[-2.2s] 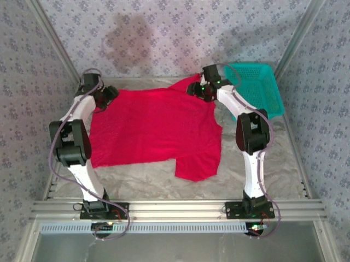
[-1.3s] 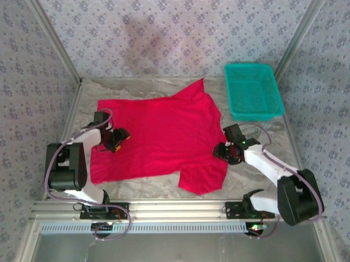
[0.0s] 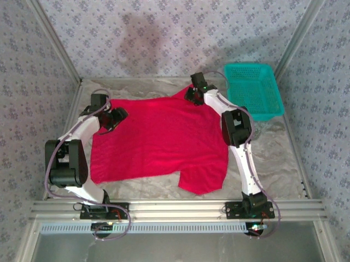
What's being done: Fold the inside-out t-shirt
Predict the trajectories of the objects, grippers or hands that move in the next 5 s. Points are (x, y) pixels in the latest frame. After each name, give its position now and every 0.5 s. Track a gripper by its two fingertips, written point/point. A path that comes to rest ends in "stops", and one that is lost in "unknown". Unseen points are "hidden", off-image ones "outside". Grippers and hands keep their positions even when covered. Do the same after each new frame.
red t-shirt: (165, 139) (165, 139) (165, 138) (165, 139) (165, 139) (167, 127) (165, 126) (165, 126) (165, 126) (165, 126) (167, 129)
robot's left gripper: (118, 124)/(126, 116) (118, 124)/(126, 116) (119, 127)/(126, 120) (118, 128)/(125, 121) (119, 133)/(126, 126) (122, 116)/(130, 109) (106, 117)/(115, 109) (90, 163)/(96, 155) (94, 161)/(95, 159) (94, 159)/(94, 159) (90, 158)/(90, 158)
robot's right gripper: (188, 97)/(194, 99) (189, 98)/(190, 98) (183, 72)/(184, 73) (183, 83)/(193, 91) (192, 105)/(204, 112) (197, 98)/(209, 104) (196, 98)/(212, 103) (209, 139)/(223, 141) (212, 174)/(223, 176) (209, 176)/(216, 178) (215, 174)/(216, 174)

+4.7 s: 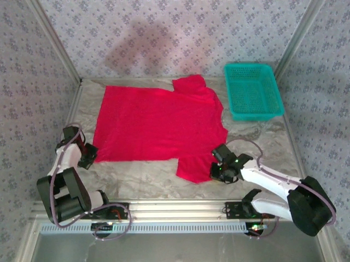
red t-shirt: (165, 126) (168, 131) (170, 133) (170, 133) (170, 130) (169, 127) (169, 121) (169, 118) (168, 116) (166, 117) (166, 130)
robot's left gripper: (94, 159)/(94, 159) (90, 156)/(90, 156) (94, 167)/(98, 158) (96, 169)/(98, 166) (93, 161)/(93, 161) (94, 149)/(94, 149) (99, 124)/(99, 124) (103, 116)/(103, 116) (103, 117)/(110, 111) (116, 128)/(121, 121) (112, 154)/(117, 147)
robot's right gripper: (213, 176)/(214, 176) (219, 174)/(219, 174) (220, 176)/(221, 176) (220, 170)/(220, 170) (221, 170)/(221, 170) (222, 154)/(223, 155) (216, 121)/(216, 121) (212, 111)/(212, 111) (206, 114)/(216, 118) (206, 135)/(214, 138) (212, 155)/(219, 158)

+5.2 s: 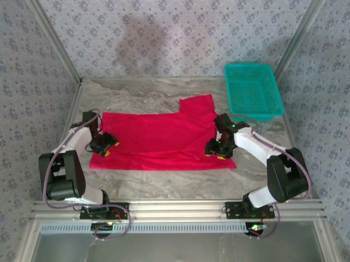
red t-shirt: (167, 140) (167, 140) (167, 140) (167, 140) (167, 140) (168, 139) (168, 139) (168, 139) (168, 139) (166, 144) (165, 150)
robot's left gripper: (109, 152)/(116, 145) (103, 151)/(109, 144) (102, 150)/(108, 143) (103, 148)/(109, 141) (110, 139)/(116, 132) (106, 133)/(112, 126) (136, 151)/(143, 145) (139, 146)/(147, 141) (132, 139)/(140, 134) (116, 139)/(123, 132) (111, 150)/(117, 143)
robot's right gripper: (208, 154)/(218, 157) (194, 157)/(202, 159) (188, 138)/(189, 138) (184, 127)/(195, 127) (189, 133)/(200, 135) (183, 129)/(194, 130) (190, 133)/(201, 135) (194, 130)/(205, 132) (196, 128)/(208, 132) (191, 136)/(202, 140) (193, 148)/(206, 150)

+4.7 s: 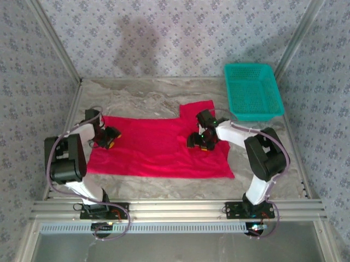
red t-shirt: (165, 146) (165, 152) (165, 152) (165, 152) (165, 152) (164, 152) (161, 156) (161, 162) (161, 164) stops
robot's left gripper: (114, 144)/(119, 137) (105, 133)/(112, 126) (98, 127)/(105, 120) (98, 125)/(103, 120) (100, 123)/(100, 123) (100, 119)/(100, 119) (91, 129)/(91, 129) (91, 143)/(91, 143) (87, 144)/(87, 144) (92, 164)/(93, 161) (100, 142)/(104, 137)
robot's right gripper: (190, 146)/(202, 148) (192, 124)/(205, 126) (198, 108)/(211, 110) (202, 108)/(214, 109) (206, 107)/(206, 107) (209, 99)/(209, 99) (218, 121)/(218, 122) (225, 143)/(226, 143) (227, 151)/(228, 151) (225, 165)/(232, 169) (209, 156)/(218, 158)

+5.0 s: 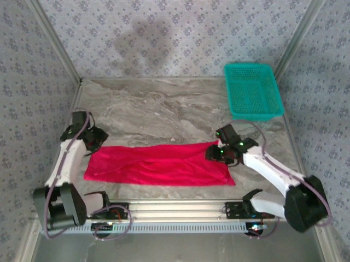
red t-shirt: (161, 165) (161, 165) (161, 165) (161, 165) (161, 159) (160, 154) (159, 150) stops
robot's left gripper: (101, 142)/(104, 137) (110, 149)/(113, 144) (109, 148)/(112, 144) (115, 142)/(119, 138) (142, 148)/(146, 145) (128, 142)/(132, 139) (99, 137)/(104, 132) (93, 150)/(96, 145) (91, 147)/(95, 140) (92, 143)/(95, 138) (93, 139)/(93, 139)
robot's right gripper: (208, 156)/(218, 158) (195, 153)/(205, 152) (196, 157)/(196, 157) (195, 176)/(207, 172) (201, 154)/(213, 157) (204, 139)/(217, 142) (192, 127)/(205, 129) (184, 131)/(196, 132) stops

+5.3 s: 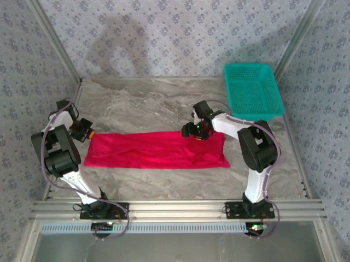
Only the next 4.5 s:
red t-shirt: (159, 150) (158, 148) (157, 148) (157, 149) (155, 150) (154, 150) (157, 151) (166, 150) (172, 147) (156, 149)
robot's left gripper: (92, 135)/(92, 135) (94, 127)/(94, 127) (92, 125)/(97, 120) (114, 139)/(118, 133) (100, 143)/(104, 137) (102, 139)/(107, 134) (104, 144)/(109, 138) (119, 140)/(124, 135) (116, 133)/(120, 127) (110, 132)/(114, 126)
robot's right gripper: (184, 135)/(195, 137) (183, 135)/(195, 137) (183, 135)/(195, 137) (185, 143)/(197, 146) (197, 143)/(213, 147) (208, 145)/(223, 148) (216, 148)/(217, 148) (225, 144)/(225, 144) (224, 130)/(225, 130) (184, 124)/(185, 124)

